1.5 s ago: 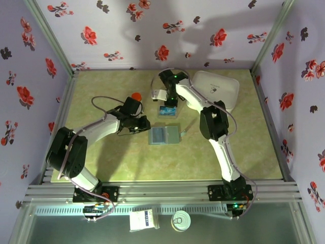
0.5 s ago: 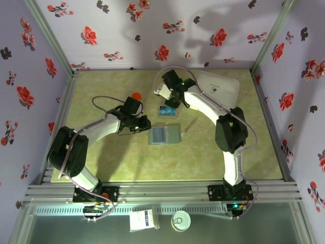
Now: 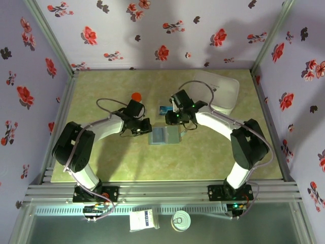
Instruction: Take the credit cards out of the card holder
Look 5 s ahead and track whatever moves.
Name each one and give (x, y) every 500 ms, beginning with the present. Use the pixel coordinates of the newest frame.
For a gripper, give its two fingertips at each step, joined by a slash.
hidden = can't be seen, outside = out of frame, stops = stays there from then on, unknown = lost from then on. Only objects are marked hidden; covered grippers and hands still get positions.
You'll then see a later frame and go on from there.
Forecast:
robot's left gripper: (151, 131)/(151, 131) (150, 134)/(150, 134) (150, 135)/(150, 135) (149, 135)/(149, 135) (149, 136)/(149, 136) (152, 131)/(153, 131) (156, 134)/(159, 132) (155, 134)/(160, 133) (157, 134)/(161, 133) (163, 129)/(167, 128) (170, 132)/(177, 130)
robot's right gripper: (168, 121)/(172, 120) (159, 126)/(163, 127) (157, 132)/(161, 134) (159, 134)/(163, 135) (161, 134)/(165, 135) (163, 136)/(167, 137) (165, 136)/(167, 137) (166, 136)/(167, 137) (166, 136)/(167, 137) (172, 127)/(175, 128) (182, 127)/(186, 128)

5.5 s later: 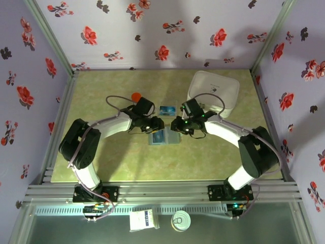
robot's left gripper: (158, 130)/(163, 128) (152, 136)/(155, 135) (151, 135)/(153, 134) (151, 135)/(153, 135) (151, 134)/(152, 134) (157, 132)/(157, 132) (156, 134)/(156, 134) stops
robot's right gripper: (172, 129)/(176, 130) (161, 132)/(164, 133) (159, 133)/(162, 135) (161, 134)/(164, 135) (162, 133)/(166, 134) (166, 132)/(169, 133) (164, 133)/(167, 134) (162, 132)/(164, 133) (163, 132)/(166, 133) stops

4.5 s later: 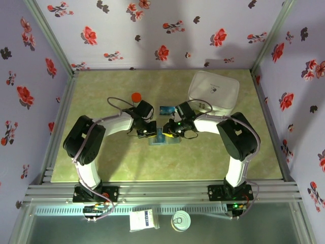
blue credit card: (160, 135) (161, 135) (161, 135) (165, 133) (173, 127) (174, 112) (171, 107) (169, 108) (168, 110) stops
robot's left gripper: (155, 135)/(155, 135) (155, 135)/(155, 135) (155, 135)/(155, 135) (155, 135)/(155, 135) (155, 133)/(155, 133) (147, 133)/(147, 132) (143, 136)/(144, 135) (141, 135)/(142, 135) (140, 135)/(141, 135) (145, 136)/(146, 136) (150, 139)/(150, 139)
robot's right gripper: (163, 133)/(166, 134) (164, 134)/(167, 135) (163, 134)/(165, 135) (165, 134)/(166, 134) (174, 129)/(175, 129) (177, 110)/(177, 110) (172, 106)/(172, 106) (168, 105)/(168, 104) (168, 105)/(169, 102) (172, 107)/(175, 104) (167, 123)/(170, 123)

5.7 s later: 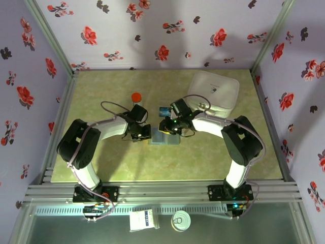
robot's left gripper: (150, 138)/(150, 138) (150, 139)/(150, 139) (150, 139)/(150, 139) (149, 139)/(149, 139) (152, 133)/(156, 132) (156, 135)/(160, 133) (161, 131)/(164, 129) (169, 131)/(176, 128) (167, 131)/(174, 128) (152, 132)/(157, 130) (151, 136)/(154, 135)
robot's right gripper: (160, 130)/(163, 131) (158, 135)/(161, 136) (161, 135)/(165, 136) (164, 137)/(166, 138) (164, 137)/(166, 138) (163, 137)/(166, 138) (170, 129)/(174, 130) (179, 126)/(183, 128) (179, 127)/(183, 128) (168, 129)/(172, 130) (164, 131)/(168, 132)

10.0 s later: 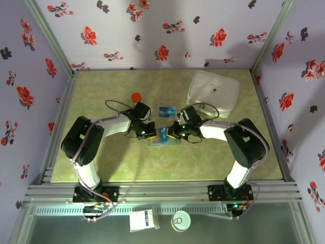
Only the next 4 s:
blue credit card: (165, 135) (169, 135) (169, 134) (169, 132) (170, 126) (169, 116) (168, 107) (168, 107) (168, 110)
robot's left gripper: (155, 136)/(155, 136) (155, 136)/(155, 136) (155, 136)/(155, 136) (155, 136)/(155, 136) (154, 133)/(155, 133) (149, 134)/(151, 133) (146, 135)/(147, 134) (144, 135)/(145, 134) (143, 135)/(145, 135)
robot's right gripper: (168, 134)/(169, 134) (171, 133)/(172, 134) (169, 133)/(171, 133) (170, 132)/(170, 132) (172, 127)/(172, 127) (172, 116)/(172, 116) (169, 106)/(169, 106) (169, 107)/(169, 106) (171, 108)/(172, 106)

